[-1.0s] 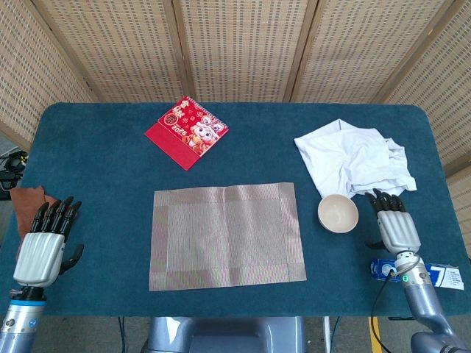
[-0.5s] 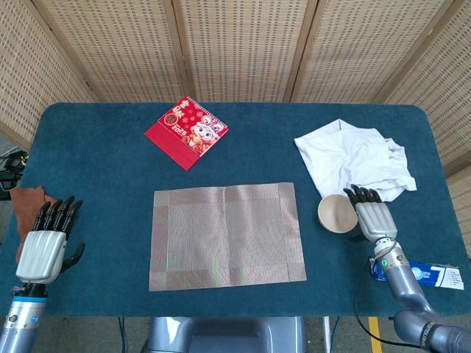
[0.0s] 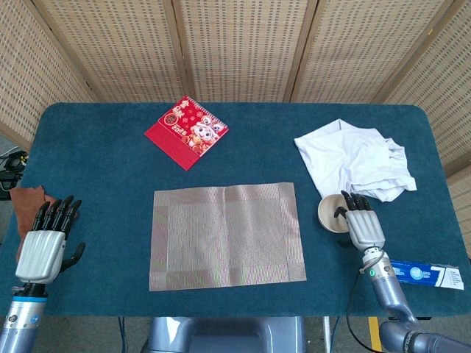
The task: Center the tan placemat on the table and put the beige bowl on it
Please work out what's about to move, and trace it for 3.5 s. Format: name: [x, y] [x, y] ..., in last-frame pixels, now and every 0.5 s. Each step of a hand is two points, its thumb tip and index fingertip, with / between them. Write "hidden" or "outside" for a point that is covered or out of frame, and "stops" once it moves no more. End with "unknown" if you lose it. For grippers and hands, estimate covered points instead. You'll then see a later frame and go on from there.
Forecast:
beige bowl: [338, 213] [337, 213] [326, 216] [290, 224] [257, 230] [243, 232] [237, 234] [236, 234]
right hand: [339, 241]/[336, 215] [335, 240]/[334, 225] [323, 240]/[323, 232] [289, 248]/[290, 242] [255, 253]/[257, 248] [246, 255]/[243, 240] [270, 253]/[261, 217] [304, 242]/[297, 200]

